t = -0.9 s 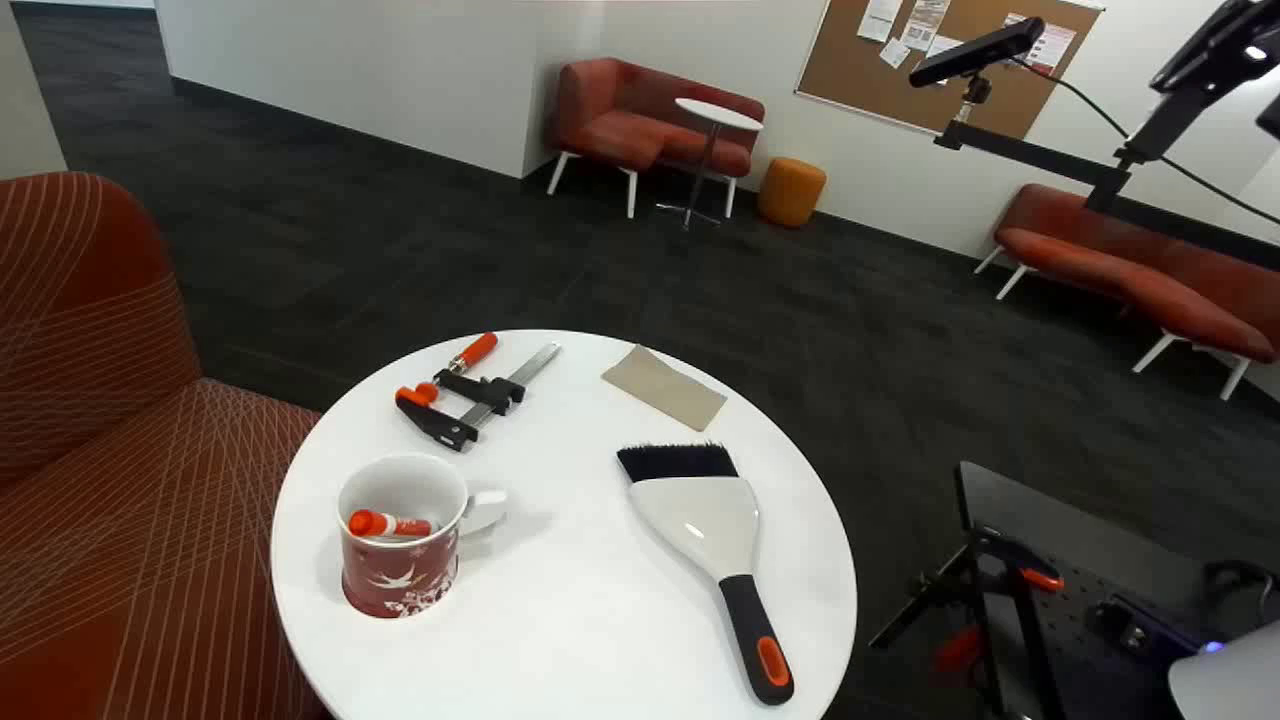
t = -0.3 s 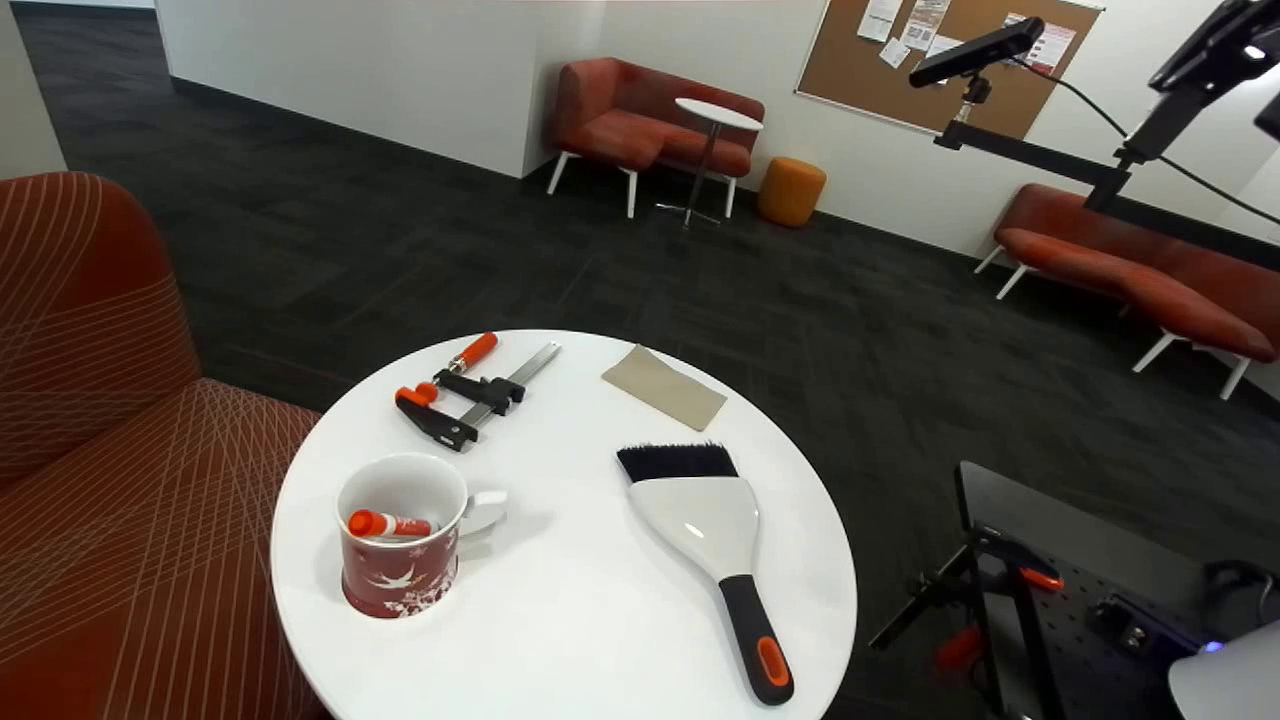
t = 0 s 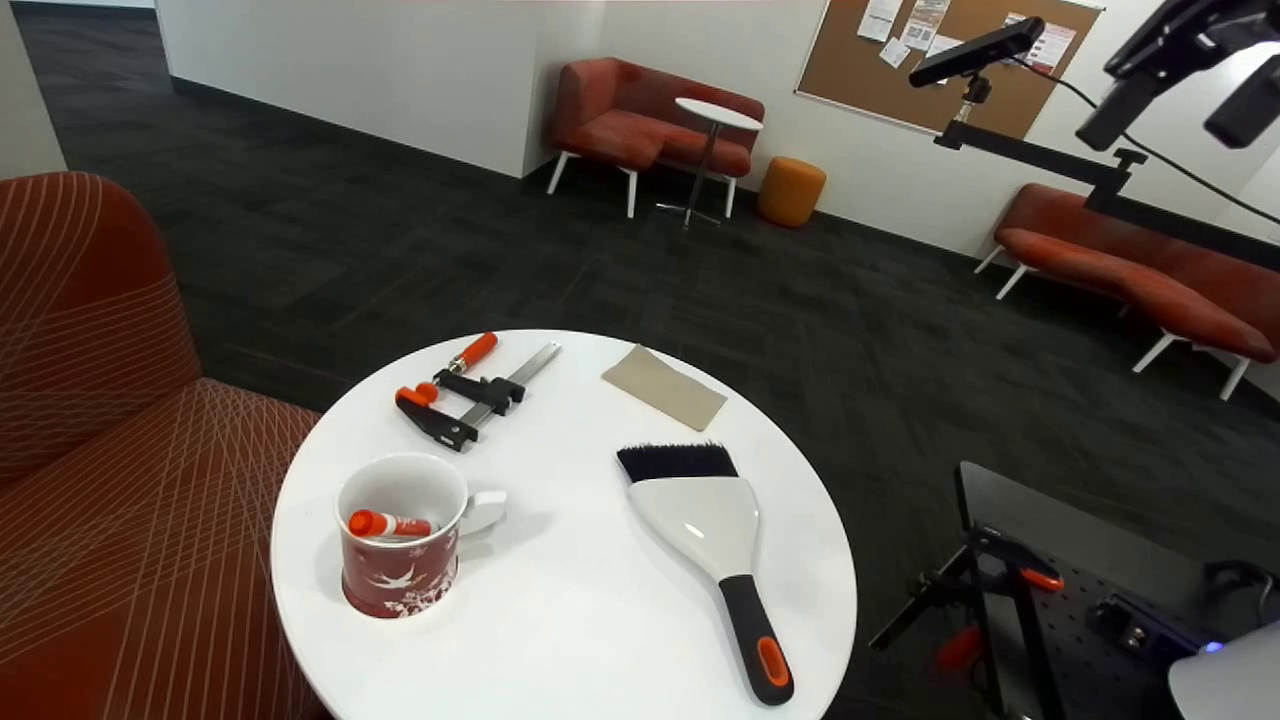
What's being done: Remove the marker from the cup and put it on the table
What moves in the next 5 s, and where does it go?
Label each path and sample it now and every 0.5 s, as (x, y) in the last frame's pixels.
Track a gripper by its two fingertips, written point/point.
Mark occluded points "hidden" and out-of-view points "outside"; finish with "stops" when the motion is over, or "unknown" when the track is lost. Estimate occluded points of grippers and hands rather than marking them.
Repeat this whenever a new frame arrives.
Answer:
gripper: (1084, 140)/(1207, 135) (896, 127)/(987, 156) (702, 138)/(771, 188) (626, 161)/(687, 217) (610, 176)/(676, 239) (533, 245)/(608, 322) (444, 323)/(532, 399) (431, 345)/(519, 420) (438, 371)/(520, 439) (434, 431)/(471, 462) (411, 450)/(451, 482)

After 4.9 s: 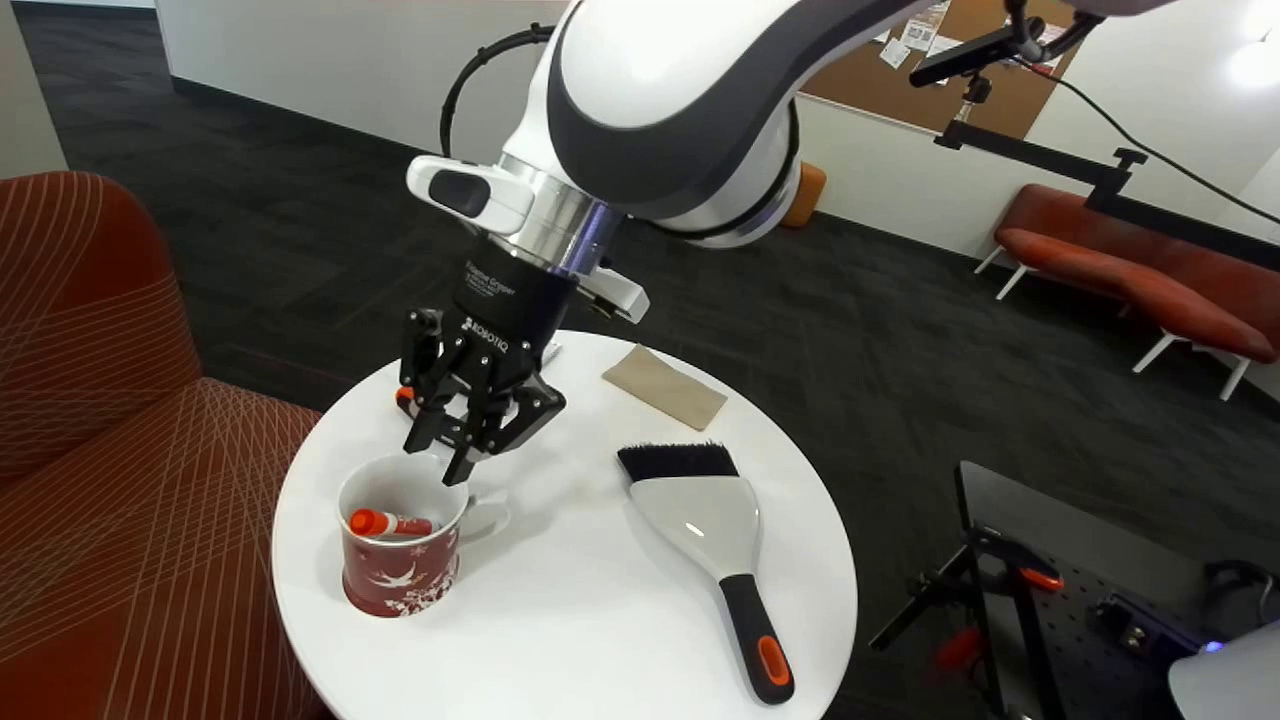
orange and white marker: (392, 526) (392, 526) (392, 526) (390, 525) (381, 506) (410, 467) (522, 441) (616, 472) (641, 532) (639, 571) (622, 593)
gripper: (418, 449)/(454, 478) (397, 458)/(433, 486) (383, 484)/(418, 511) (384, 518)/(403, 532) (368, 510)/(385, 523) (378, 446)/(396, 462) (498, 411)/(515, 428) (614, 467)/(629, 483) (636, 523)/(649, 537) (632, 567)/(645, 581) (607, 544)/(651, 591)

